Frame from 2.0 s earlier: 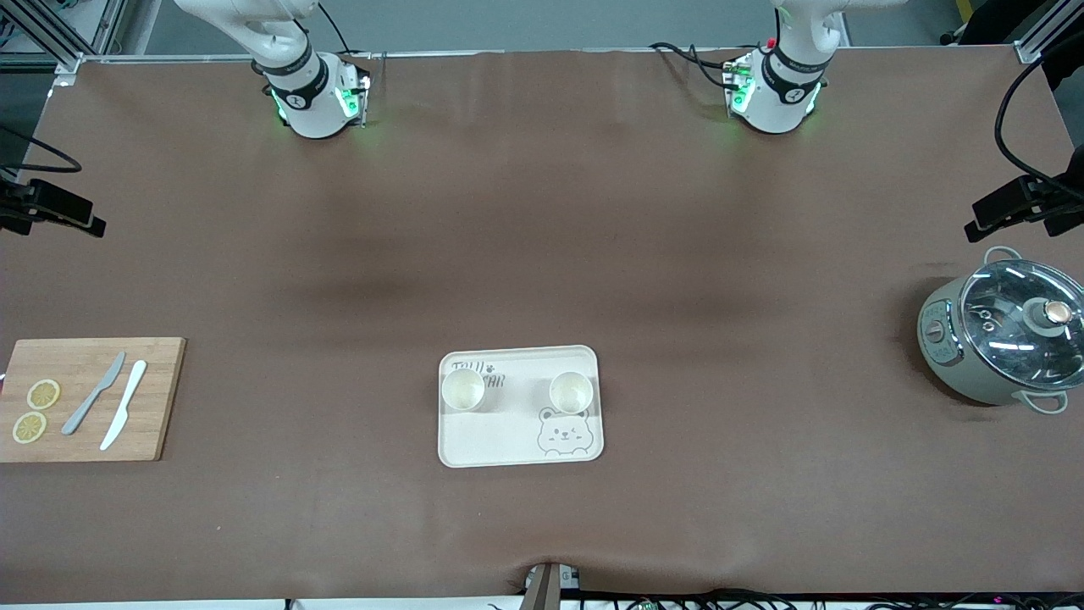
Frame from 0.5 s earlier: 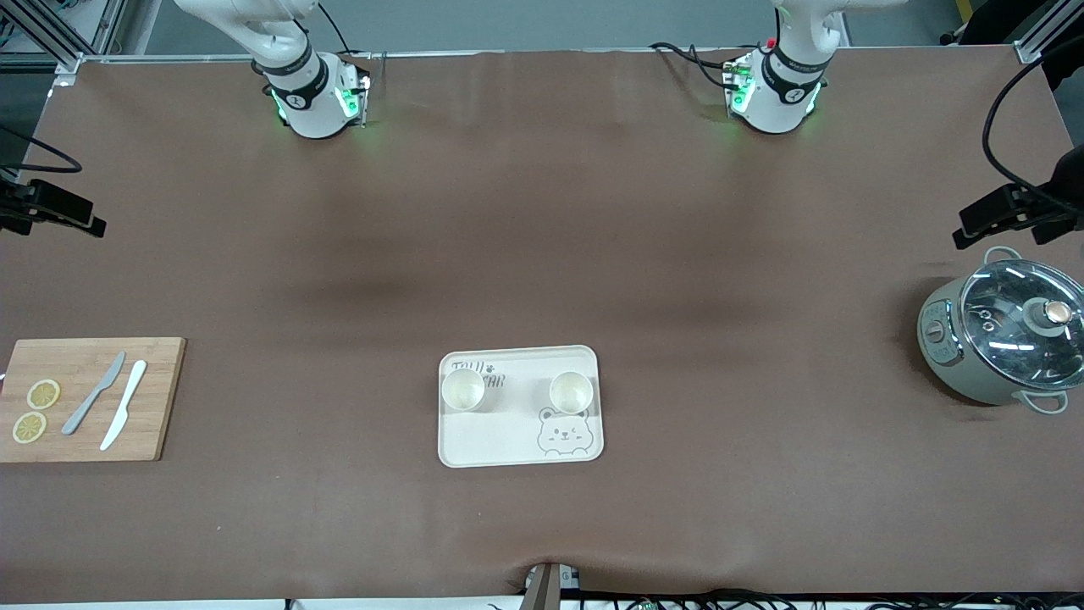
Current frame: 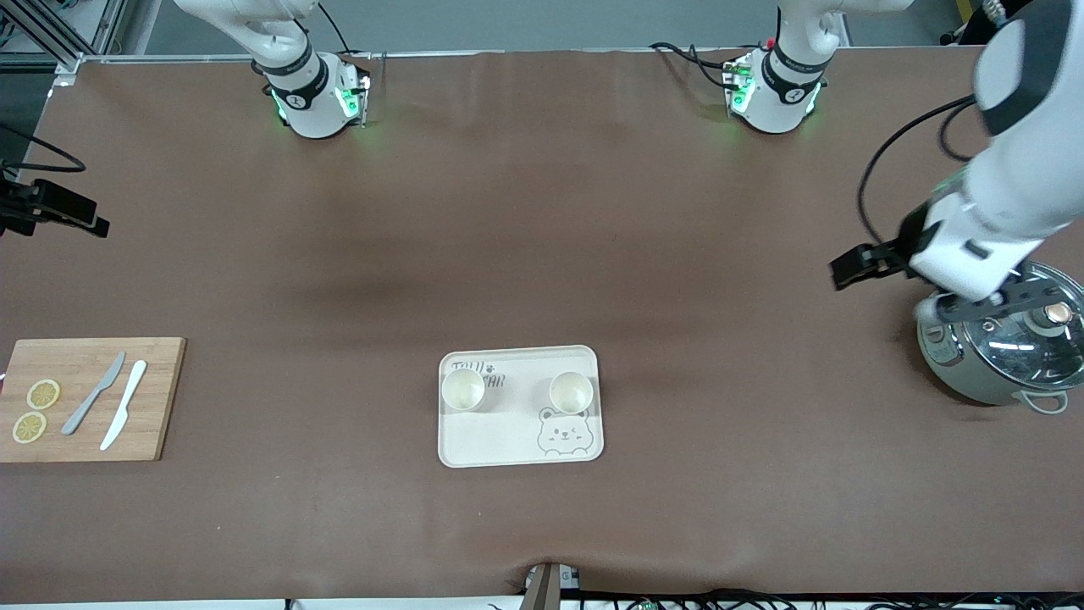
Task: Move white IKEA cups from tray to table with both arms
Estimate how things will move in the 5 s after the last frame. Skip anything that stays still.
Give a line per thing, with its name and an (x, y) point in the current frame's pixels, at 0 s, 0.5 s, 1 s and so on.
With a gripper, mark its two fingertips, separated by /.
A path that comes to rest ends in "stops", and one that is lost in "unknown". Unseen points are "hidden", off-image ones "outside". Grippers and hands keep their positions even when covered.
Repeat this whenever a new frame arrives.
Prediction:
white cup: (571, 391) (571, 391) (571, 391) (571, 391) (571, 391) (571, 391) (571, 391) (574, 387) (586, 390) (630, 398) (692, 407)
robot's left gripper: (839, 283)/(904, 272) (744, 324)/(800, 304) (676, 359)/(725, 336) (618, 374)/(664, 354) (586, 378)/(629, 359) (578, 382)/(620, 365) (577, 382)/(610, 366) (589, 379)/(592, 377) (598, 385)/(600, 384) (639, 388)/(640, 387) (707, 401)/(708, 400)
robot's right gripper: (37, 229)/(106, 231) (153, 276)/(212, 283) (292, 321)/(347, 332) (360, 360)/(410, 373) (392, 379)/(439, 390) (406, 381)/(452, 391) (416, 384)/(462, 392) (427, 386)/(471, 393) (429, 390)/(464, 396) (446, 395)/(448, 396) (447, 396)/(449, 397)

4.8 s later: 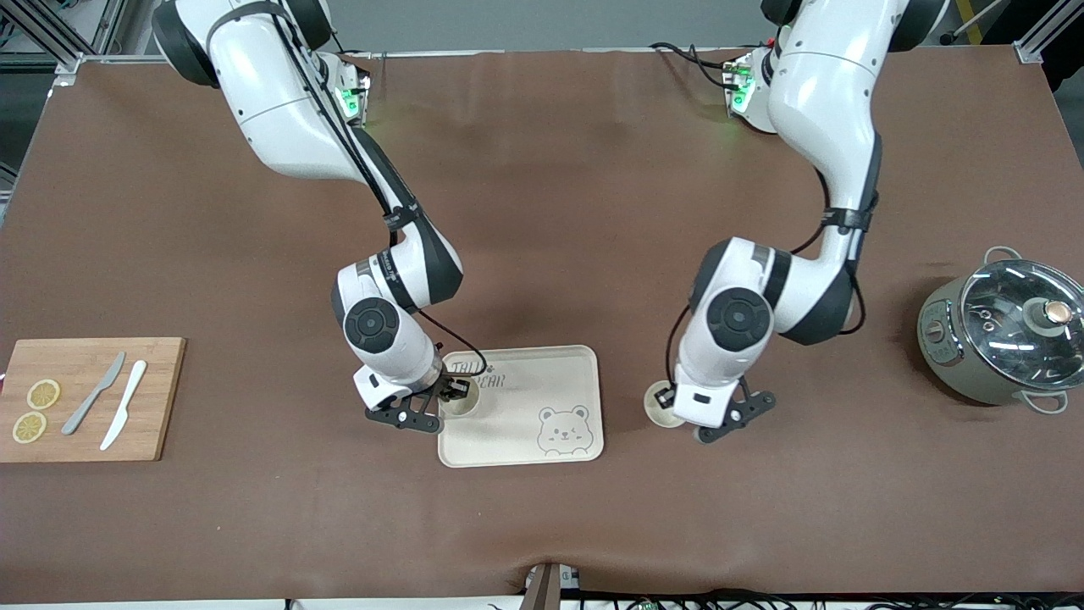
white cup: (459, 395) (418, 380) (372, 377) (321, 383) (270, 390) stops
white cup: (666, 403) (749, 415) (791, 419) (800, 415) (810, 412) stops
robot's left gripper: (684, 397)/(685, 396) (764, 407)/(766, 406) (832, 412)/(833, 411) (830, 410)/(831, 409) (824, 409)/(829, 406) (814, 419)/(848, 399) (842, 432)/(885, 405) (870, 423)/(919, 399) (893, 377)/(953, 362) (925, 337)/(990, 323) (936, 294)/(1007, 284)
robot's right gripper: (446, 396)/(448, 396) (436, 382)/(438, 382) (294, 369)/(296, 369) (216, 385)/(218, 384) (243, 396)/(245, 395) (253, 404)/(255, 403) (243, 408)/(259, 404) (206, 413)/(253, 402) (114, 368)/(172, 356) (70, 300)/(134, 291) (45, 288)/(111, 282)

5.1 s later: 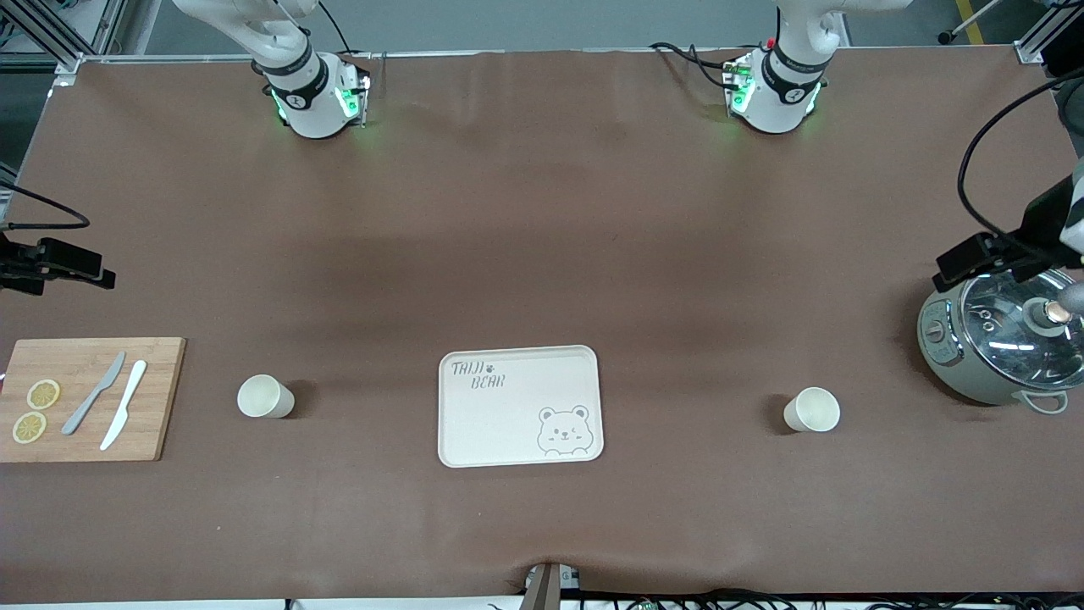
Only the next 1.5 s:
robot's left gripper: (939, 287)/(1011, 277) (953, 253)/(1028, 244) (961, 252)/(1037, 246) (965, 253)/(1040, 246)
robot's right gripper: (46, 288)/(112, 282) (62, 289)/(128, 282) (45, 282)/(112, 280) (46, 258)/(113, 259)

